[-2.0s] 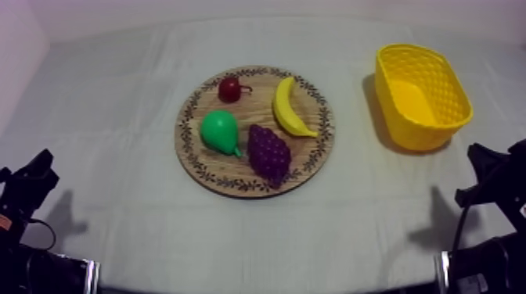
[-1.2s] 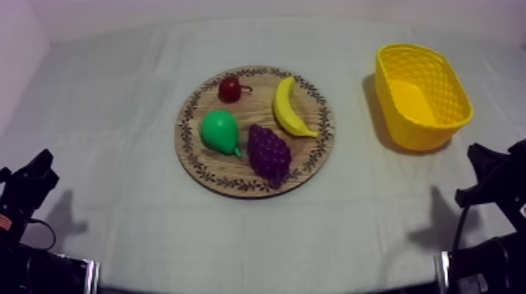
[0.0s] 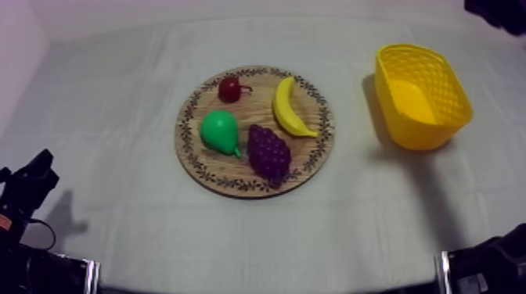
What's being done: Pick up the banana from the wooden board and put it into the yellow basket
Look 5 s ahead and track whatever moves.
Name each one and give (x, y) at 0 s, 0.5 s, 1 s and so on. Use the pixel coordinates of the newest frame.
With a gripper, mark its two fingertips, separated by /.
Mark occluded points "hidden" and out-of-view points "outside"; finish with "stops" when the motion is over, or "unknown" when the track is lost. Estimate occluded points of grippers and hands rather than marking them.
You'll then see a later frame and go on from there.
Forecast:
robot's right gripper: (467, 3)/(467, 3) outside (295, 22)/(295, 21) (280, 45)/(281, 45) (284, 64)/(285, 64) (285, 75)/(288, 75) (262, 81)/(314, 72) (262, 89)/(314, 78) (261, 100)/(310, 89) (266, 102)/(304, 92) (278, 101)/(297, 95)

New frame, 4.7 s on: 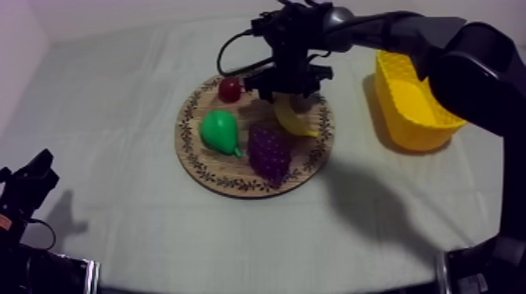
yellow toy banana: (288, 111) (298, 107) (307, 86) (342, 48) (415, 31) (452, 57) (442, 80) (432, 94) (428, 103) (423, 108) (418, 110)
robot's right gripper: (269, 103)/(302, 95) (279, 100)/(296, 95) (276, 82)/(294, 76) (306, 27)/(327, 24) (387, 5)/(407, 4) (441, 40)/(459, 42) (418, 62)/(436, 63) (409, 79)/(426, 79) (404, 89)/(421, 89) (399, 93)/(425, 93) (398, 88)/(429, 86)

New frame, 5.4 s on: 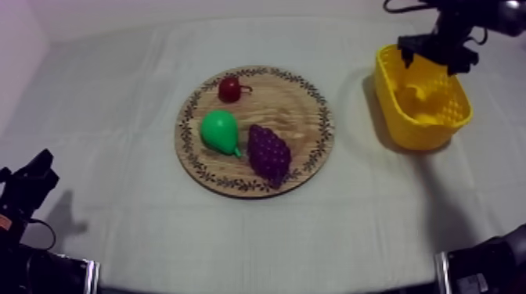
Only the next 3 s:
robot's right gripper: (400, 70)/(446, 73) (449, 20)/(497, 30) (486, 81)/(513, 82) (483, 150)/(485, 150) (479, 154)/(480, 154) (482, 148)/(483, 148) (483, 147)/(483, 147)

